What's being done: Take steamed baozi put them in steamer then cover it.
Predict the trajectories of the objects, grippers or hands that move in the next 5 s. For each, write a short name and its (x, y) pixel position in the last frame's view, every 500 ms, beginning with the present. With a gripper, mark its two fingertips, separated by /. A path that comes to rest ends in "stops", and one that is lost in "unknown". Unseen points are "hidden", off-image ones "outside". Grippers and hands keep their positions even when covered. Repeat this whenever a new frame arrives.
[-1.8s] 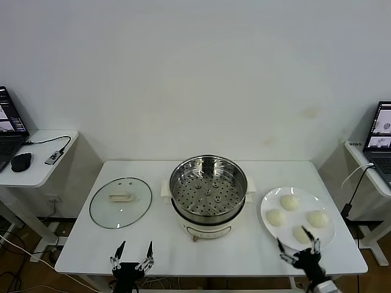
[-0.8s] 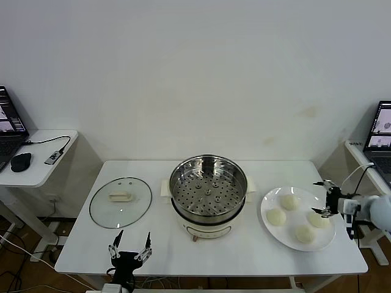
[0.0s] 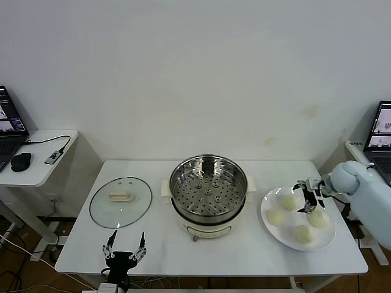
white baozi: (290, 202) (290, 202) (290, 202) (291, 201) (298, 181) (271, 147) (230, 159) (208, 168) (205, 173) stops
robot's left gripper: (117, 230)/(144, 232) (115, 229)/(143, 231) (114, 228)/(141, 230) (115, 229)/(142, 231) (114, 229)/(140, 229) (113, 231)/(139, 229) (111, 231)/(137, 228) (109, 231)/(135, 228) (108, 230)/(135, 227) (110, 229)/(136, 226) (112, 226)/(138, 224)
robot's right gripper: (293, 190)/(297, 211) (291, 192)/(297, 212) (290, 195)/(294, 210) (292, 194)/(295, 207) (296, 170)/(299, 185) (263, 140)/(268, 156) (217, 152)/(226, 165) (200, 166)/(213, 175) (197, 168)/(214, 176) (198, 161)/(217, 173) (235, 151)/(247, 172)

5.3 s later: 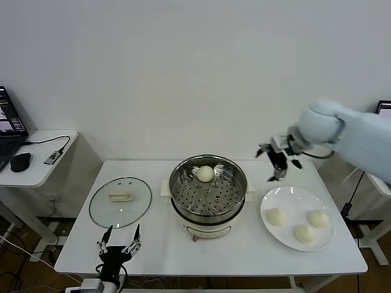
white baozi: (276, 217) (276, 217) (276, 217) (275, 217) (275, 214) (275, 199) (275, 184) (266, 171) (221, 167) (197, 183) (190, 188)
robot's left gripper: (113, 225)/(139, 224) (112, 226)/(139, 225) (110, 227)/(136, 226) (109, 227)/(136, 226) (110, 227)/(136, 226) (109, 226)/(136, 225) (112, 224)/(139, 223) (114, 221)/(140, 220) (108, 219)/(135, 218) stops
robot's right gripper: (264, 163)/(273, 186) (285, 192)/(293, 215) (285, 205)/(292, 227) (275, 204)/(281, 224) (274, 209)/(279, 225) (278, 209)/(282, 222) (287, 191)/(291, 205) (262, 159)/(265, 173) (215, 163)/(217, 177) (194, 177)/(195, 191) (190, 180)/(190, 197)

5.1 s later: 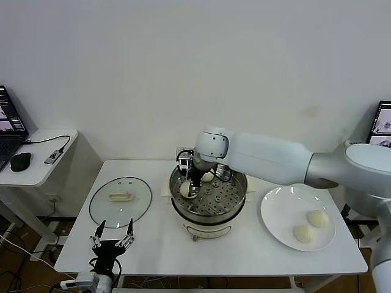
white baozi: (304, 234) (304, 234) (304, 234) (304, 234) (304, 234) (305, 233) (306, 231) (306, 228) (302, 194) (262, 160) (221, 174)
robot's left gripper: (106, 220)/(133, 219) (107, 220)/(134, 219) (113, 221)/(139, 221) (113, 223)/(140, 224) (111, 225)/(138, 224) (110, 225)/(137, 225) (110, 225)/(137, 224) (110, 224)/(137, 224) (112, 222)/(139, 223) (109, 223)/(136, 223) (105, 222)/(132, 221)
robot's right gripper: (190, 178)/(191, 198) (211, 165)/(215, 187) (262, 177)/(270, 200) (304, 210)/(314, 234) (313, 221)/(321, 245) (307, 222)/(314, 244) (305, 226)/(309, 243) (306, 220)/(310, 235) (302, 186)/(304, 200) (259, 153)/(263, 168) (217, 169)/(225, 182)

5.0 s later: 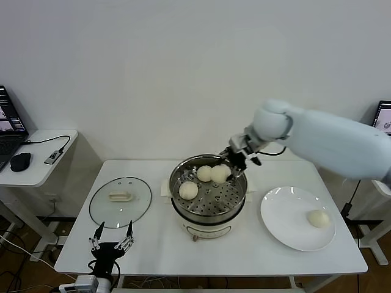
white baozi: (221, 174) (210, 190) (207, 200) (208, 204) stops
robot's right gripper: (217, 169)/(225, 182) (201, 188)/(213, 198) (202, 198)/(216, 205) (199, 194)/(221, 205) (213, 168)/(231, 185) (261, 162)/(270, 184) (299, 184)/(305, 206) (311, 198)/(318, 220) (316, 203)/(321, 224) (318, 208)/(322, 227) (317, 211)/(320, 225)

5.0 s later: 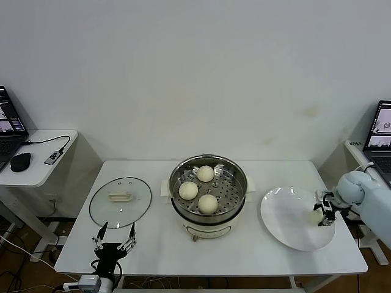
white baozi: (318, 217) (316, 211) (309, 190) (264, 166) (231, 172) (225, 184) stops
robot's left gripper: (108, 222)/(135, 222) (108, 221)/(135, 221) (110, 219)/(137, 219) (109, 217)/(136, 218) (106, 217)/(133, 217) (106, 217)/(133, 216) (106, 217)/(133, 217) (108, 218)/(134, 218) (110, 218)/(137, 218) (106, 214)/(134, 215) (106, 200)/(128, 211)
robot's right gripper: (317, 211)/(320, 225) (318, 208)/(320, 220) (308, 184)/(311, 196) (265, 157)/(267, 170) (230, 165)/(231, 177) (226, 179)/(227, 191) (226, 172)/(227, 193) (228, 157)/(224, 179) (233, 143)/(218, 163) (280, 145)/(256, 157) (353, 190)/(321, 191)

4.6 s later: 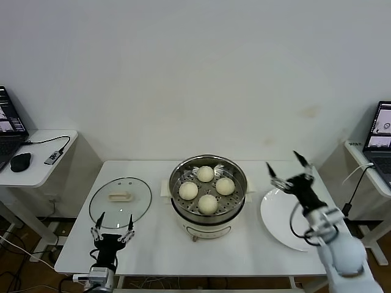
glass lid with cream handle: (120, 203) (120, 203) (120, 203) (120, 203) (120, 203) (120, 203) (120, 203) (116, 202) (104, 198) (127, 191) (160, 183)
robot's left gripper: (105, 212)/(132, 214) (107, 197)/(127, 210) (108, 188)/(117, 202) (107, 178)/(113, 192) (109, 175)/(114, 190) (114, 172)/(118, 187) (114, 178)/(117, 185) (114, 181)/(115, 182) (100, 177)/(101, 179) (105, 157)/(107, 159) (152, 154)/(153, 156)
robot's right gripper: (295, 152)/(269, 162) (365, 198)/(332, 198) outside/(357, 224) outside/(362, 233) outside/(360, 236) outside/(360, 239) outside/(358, 239) (389, 244)/(354, 239) (378, 240)/(344, 237) (359, 236)/(327, 235) (342, 233)/(312, 233)

